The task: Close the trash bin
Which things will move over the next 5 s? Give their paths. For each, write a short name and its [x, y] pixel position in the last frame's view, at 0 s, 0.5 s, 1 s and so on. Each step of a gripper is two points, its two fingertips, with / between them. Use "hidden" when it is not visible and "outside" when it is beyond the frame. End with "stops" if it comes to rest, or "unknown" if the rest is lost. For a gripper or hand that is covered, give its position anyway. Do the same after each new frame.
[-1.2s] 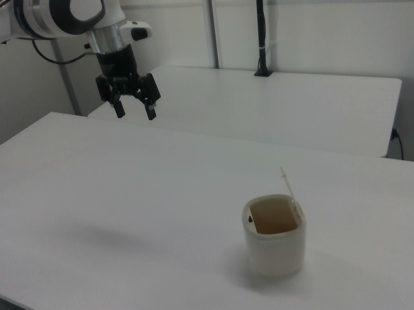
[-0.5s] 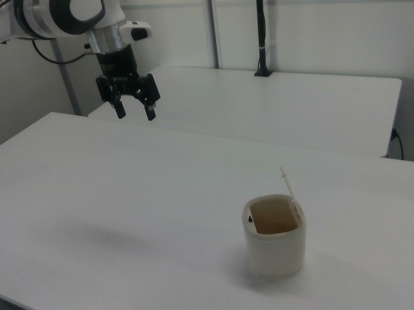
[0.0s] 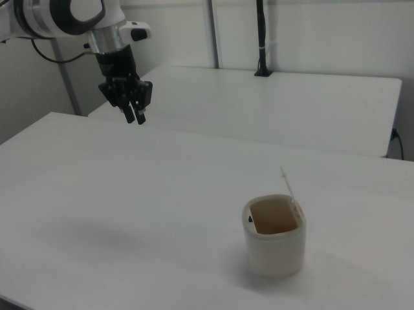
cream trash bin lid: [292, 193] [292, 193] [292, 193] [292, 193] [291, 194] [284, 201] [277, 207] [274, 214] stops
gripper: [143, 123]/[133, 122] [139, 123]/[138, 123] [199, 125]/[198, 125] [277, 149]/[277, 149] [311, 169]/[311, 169] [295, 184]/[295, 184] [274, 202]/[274, 202] [264, 211]/[263, 211] [261, 208]/[261, 208] [228, 156]/[227, 156] [176, 125]/[175, 125]

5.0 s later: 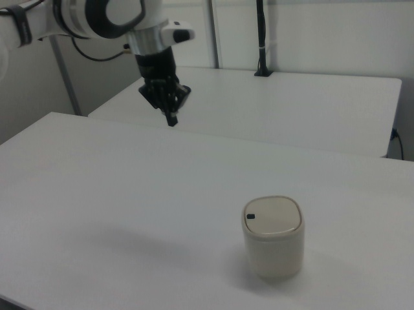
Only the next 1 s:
gripper: [175, 125]/[174, 125] [143, 118]/[143, 118] [152, 118]/[135, 116]

